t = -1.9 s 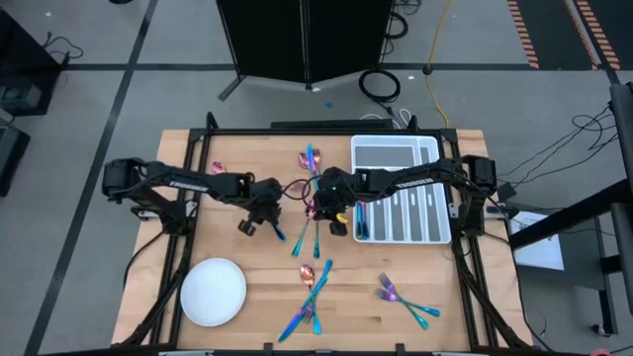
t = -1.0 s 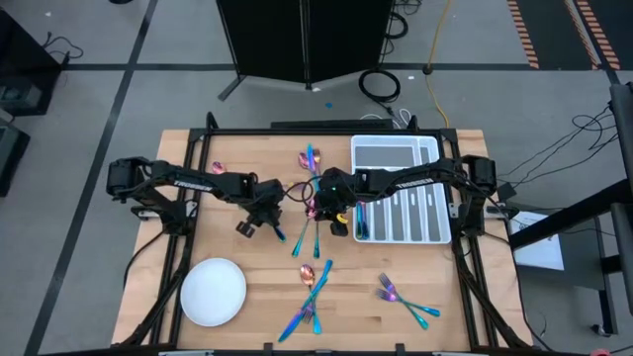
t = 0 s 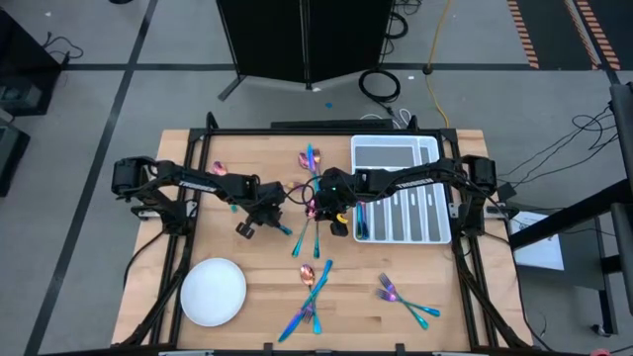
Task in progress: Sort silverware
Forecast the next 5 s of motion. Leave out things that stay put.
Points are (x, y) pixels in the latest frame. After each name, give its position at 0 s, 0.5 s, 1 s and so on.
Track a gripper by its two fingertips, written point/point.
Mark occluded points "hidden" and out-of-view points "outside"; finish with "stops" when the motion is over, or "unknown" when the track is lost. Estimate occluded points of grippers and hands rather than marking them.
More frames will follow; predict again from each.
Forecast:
iridescent table knife: (263, 214) (264, 214) (264, 216) (262, 219) (260, 218) (259, 218) (259, 218) (260, 222) (261, 223) stops
robot's right gripper: (315, 220)/(315, 220) (315, 220)/(315, 220) (315, 220)/(315, 220) (300, 224)/(300, 224) (285, 235)/(285, 234) (278, 237)/(280, 225) (283, 237)/(286, 228) (287, 236)/(288, 233) (289, 240)/(291, 235) stops

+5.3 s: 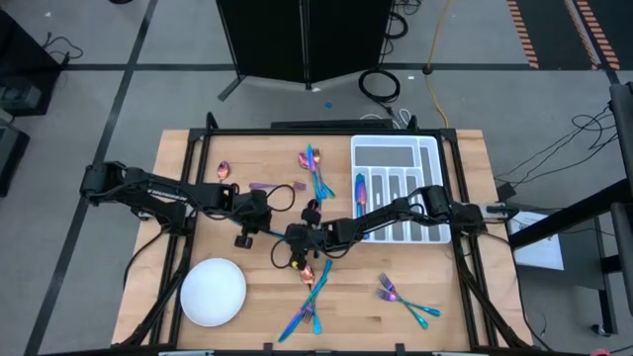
robot's left gripper: (267, 224)/(266, 228) (267, 226)/(267, 230) (273, 223)/(273, 228) (270, 227)/(271, 231) (270, 230)/(270, 234) (270, 227)/(270, 231) (265, 226)/(265, 230) (276, 219)/(275, 224) (282, 215)/(282, 220) (291, 214)/(291, 219) (291, 214)/(291, 219)

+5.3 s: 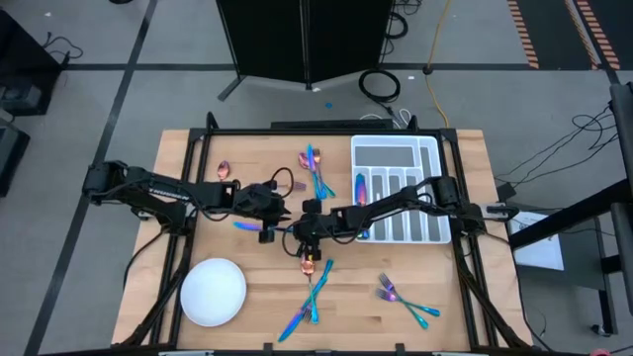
robot's left gripper: (291, 214)/(291, 219) (274, 221)/(274, 226) (275, 228)/(274, 233) (275, 228)/(274, 233) (275, 228)/(274, 232) (276, 228)/(275, 232) (278, 227)/(277, 232) (277, 221)/(277, 225) stops

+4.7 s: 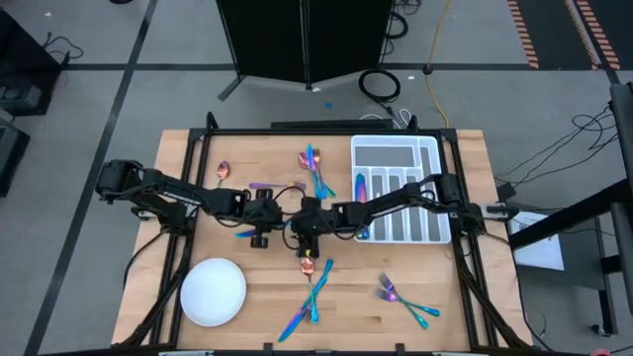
robot's right gripper: (291, 235)/(291, 225) (293, 225)/(292, 216) (300, 224)/(299, 215) (299, 223)/(299, 216) (300, 223)/(300, 219) (302, 223)/(302, 218) (300, 223)/(300, 218) (297, 223)/(298, 212) (294, 222)/(295, 214) (297, 222)/(297, 221) (296, 222)/(296, 222)

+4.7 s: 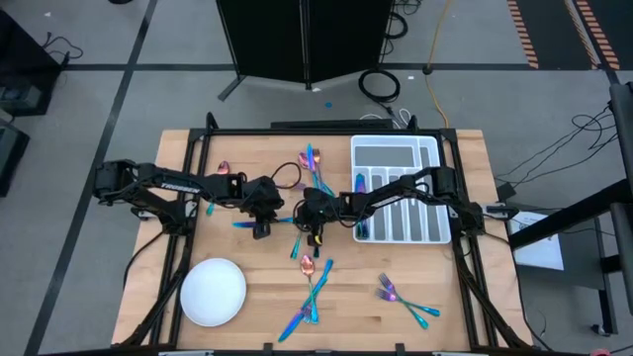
iridescent table knife: (266, 222) (265, 221) (271, 216) (277, 212) (281, 212) stops
robot's left gripper: (276, 216)/(277, 221) (275, 214)/(275, 218) (270, 216)/(270, 220) (276, 213)/(275, 218) (269, 218)/(269, 222) (285, 208)/(287, 212) (285, 209)/(288, 212) (287, 209)/(290, 212) (285, 209)/(288, 212) (282, 213)/(285, 216) (281, 214)/(284, 217)
robot's right gripper: (297, 223)/(297, 222) (294, 223)/(294, 223) (294, 222)/(294, 222) (291, 221)/(291, 221) (295, 221)/(295, 221) (329, 209)/(329, 209) (389, 193)/(389, 193) (396, 191)/(396, 191) (390, 194)/(390, 194) stops

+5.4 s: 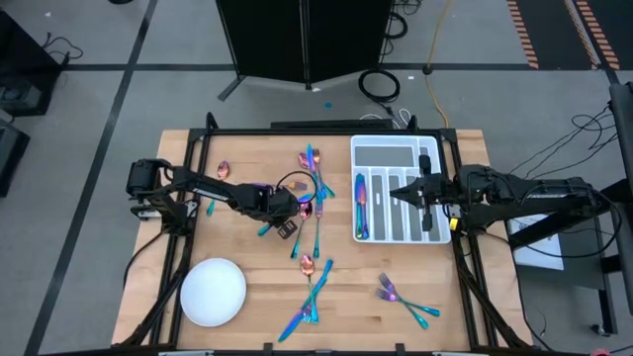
robot's right gripper: (390, 194)/(390, 194) (390, 194)/(390, 194) (390, 194)/(390, 194) (390, 194)/(390, 194) (376, 205)/(376, 205) (343, 222)/(343, 222) (340, 216)/(340, 216) stops

